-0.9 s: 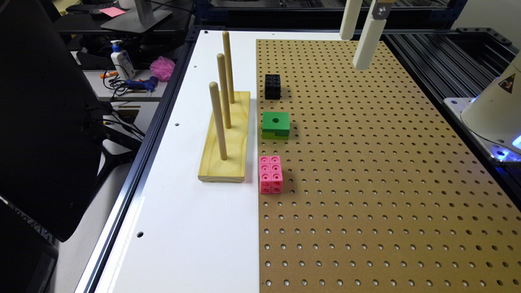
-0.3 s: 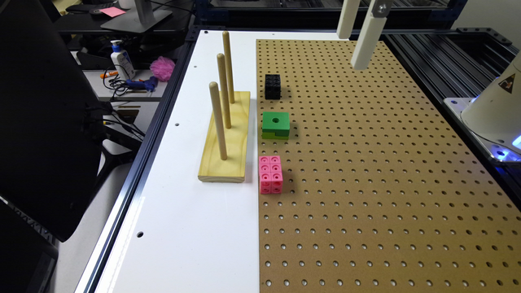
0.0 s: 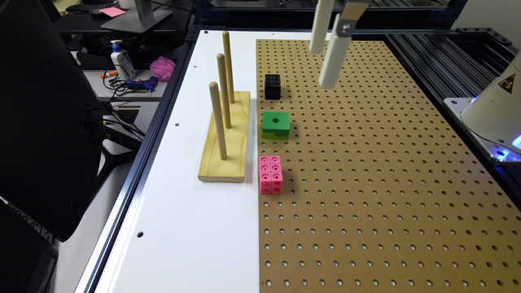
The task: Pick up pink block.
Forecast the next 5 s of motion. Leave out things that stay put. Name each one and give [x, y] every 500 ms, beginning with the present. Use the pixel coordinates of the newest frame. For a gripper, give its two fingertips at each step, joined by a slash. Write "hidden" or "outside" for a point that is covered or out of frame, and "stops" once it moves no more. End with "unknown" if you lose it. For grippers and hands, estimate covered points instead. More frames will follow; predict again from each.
robot gripper: [326, 86]/[316, 52] [322, 97]/[312, 59] [314, 115]/[305, 75] [303, 141]/[297, 101] [294, 158]/[289, 118] [285, 178]/[282, 136] [277, 192]/[276, 149] [276, 195]/[274, 152] [265, 204]/[265, 161] [262, 200]/[263, 168] [263, 199]/[263, 166]

